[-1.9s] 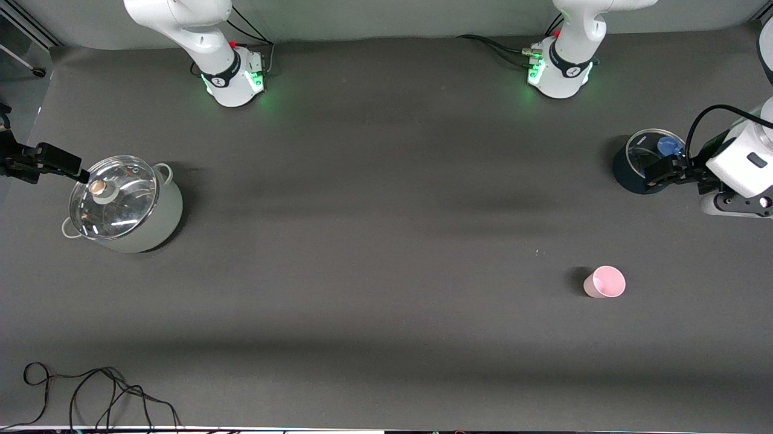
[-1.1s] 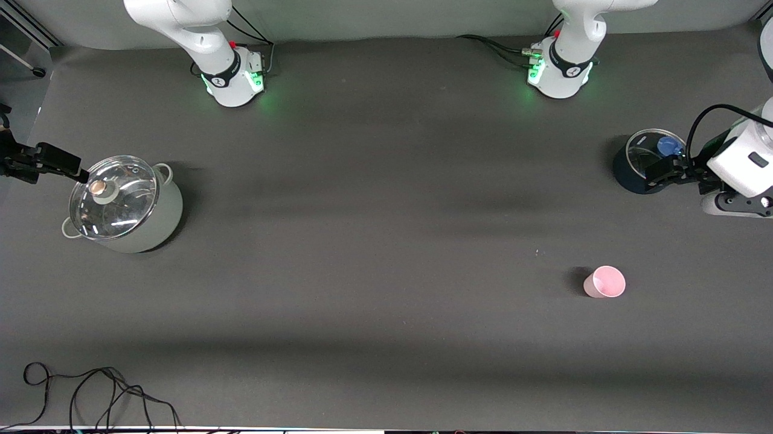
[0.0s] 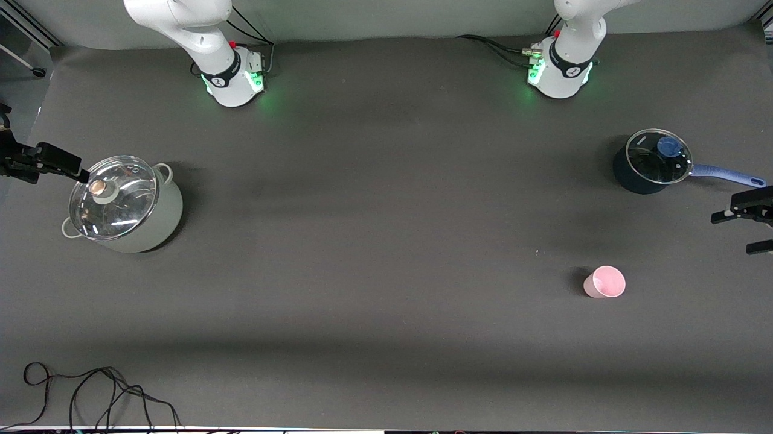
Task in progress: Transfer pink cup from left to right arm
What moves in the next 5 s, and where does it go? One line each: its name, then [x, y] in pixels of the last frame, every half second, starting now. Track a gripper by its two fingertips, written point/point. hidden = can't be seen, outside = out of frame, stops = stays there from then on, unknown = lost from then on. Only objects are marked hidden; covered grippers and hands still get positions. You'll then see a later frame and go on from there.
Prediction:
pink cup: [605, 282] [605, 282] [605, 282] [605, 282] [605, 282] [605, 282] [605, 282] [605, 282] [578, 286] [542, 291] [483, 265]
robot's left gripper: [713, 222]/[746, 250] [708, 244]/[730, 280] [676, 259]/[694, 294] [647, 266]/[667, 299] [619, 271]/[639, 302] [599, 268]/[616, 299] [590, 271]/[607, 302] [590, 278]/[601, 299] [589, 294]/[601, 317] [553, 302]/[569, 327] [462, 254]/[478, 278]

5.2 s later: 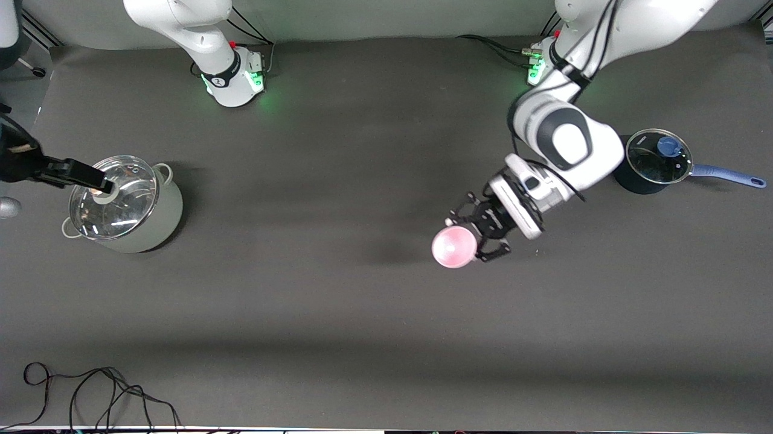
pink cup: [454, 246] [409, 206] [384, 186] [381, 183] [382, 184] [383, 186] [383, 186] [381, 189] [321, 210] [258, 231] [230, 243]
robot's left gripper: [440, 238]/[456, 263] [399, 200]/[415, 225] [377, 183]/[395, 209] [373, 180]/[391, 206] [374, 182]/[392, 207] [375, 182]/[393, 208] [376, 184]/[394, 209] [378, 185]/[398, 211] [378, 179]/[406, 215] [420, 221]/[452, 254] [454, 236]/[481, 271]
robot's right gripper: [67, 184]/[110, 188] [152, 169]/[186, 190] [239, 152]/[256, 191] [330, 136]/[342, 175] [364, 143]/[380, 180] [374, 162]/[385, 186] [380, 172]/[381, 174] [376, 174]/[377, 176] [330, 207]/[331, 209] [240, 223]/[242, 224] [164, 237]/[166, 237]

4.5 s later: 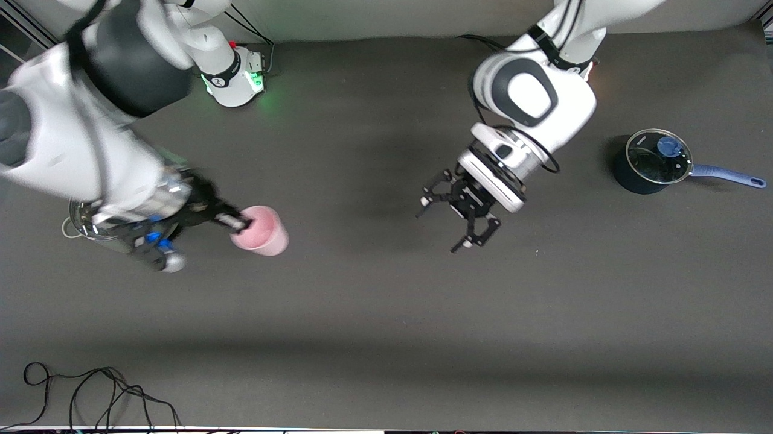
pink cup: [260, 230] [232, 242] [204, 253] [202, 254] [208, 252] stops
robot's left gripper: [417, 218]/[449, 251] [453, 236]/[480, 271] [467, 227]/[488, 264] [521, 198]/[535, 235] [575, 187]/[601, 216] [629, 180]/[669, 198] [659, 180]/[705, 185] [660, 171]/[712, 173] [666, 174]/[717, 173] [663, 176]/[714, 175] [653, 176]/[706, 176]
robot's right gripper: [248, 222]/[250, 223] [164, 236]/[167, 237] [170, 255]/[172, 256] [190, 252]/[192, 252] [197, 247]/[200, 248] [178, 244]/[204, 247] [131, 225]/[166, 229] [81, 191]/[120, 195] [65, 182]/[107, 187] stops

